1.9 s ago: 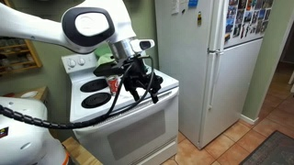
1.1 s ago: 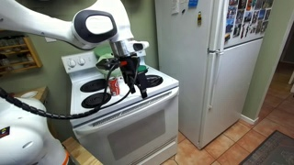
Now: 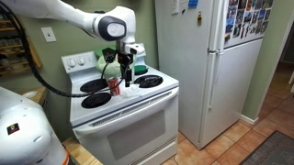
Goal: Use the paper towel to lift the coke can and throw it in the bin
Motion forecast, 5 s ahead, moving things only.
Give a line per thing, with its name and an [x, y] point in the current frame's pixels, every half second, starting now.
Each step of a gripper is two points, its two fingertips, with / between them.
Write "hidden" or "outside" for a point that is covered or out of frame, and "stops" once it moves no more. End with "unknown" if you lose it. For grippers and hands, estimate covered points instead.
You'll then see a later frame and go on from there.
white paper towel: [131, 91] [131, 91] [131, 91] [131, 91] [131, 91] [132, 90] [134, 88] [132, 81] [126, 71] [117, 73] [117, 76]
gripper: [128, 87]/[124, 80] [124, 92]/[121, 83] [125, 93]/[123, 83] [128, 97]/[127, 88] [128, 95]/[128, 87] [128, 95]/[128, 91] [132, 91]/[132, 91] [130, 79]/[130, 79] [124, 66]/[124, 66] [113, 69]/[113, 69] [113, 76]/[113, 76]

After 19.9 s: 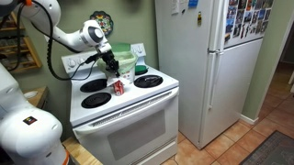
white paper towel: [118, 82] [118, 82] [118, 82] [118, 82] [118, 82] [118, 82] [117, 82] [117, 82] [117, 77] [118, 71] [118, 58]
red coke can: [118, 87] [118, 87] [118, 87] [118, 87] [118, 87] [118, 87] [118, 87] [117, 87] [117, 83] [116, 76] [116, 64]
gripper: [119, 76]/[119, 76] [117, 75]/[119, 73] [117, 76]/[117, 72] [121, 78]/[116, 74] [121, 81]/[112, 78] [122, 83]/[112, 81] [121, 82]/[110, 80] [119, 83]/[111, 82] [119, 80]/[111, 78] [118, 72]/[111, 70] [118, 60]/[111, 58]

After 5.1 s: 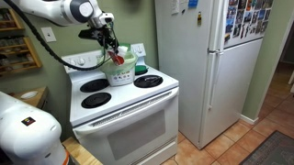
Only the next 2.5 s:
white paper towel: [118, 52] [116, 40] [119, 49] [119, 52] hidden hidden
red coke can: [116, 58] [113, 46] [115, 52] [116, 55] hidden hidden
gripper: [117, 53]/[110, 52] [114, 42]/[106, 39] [117, 50]/[109, 47] [119, 55]/[111, 52] [118, 47]/[107, 43] [115, 41]/[104, 37]

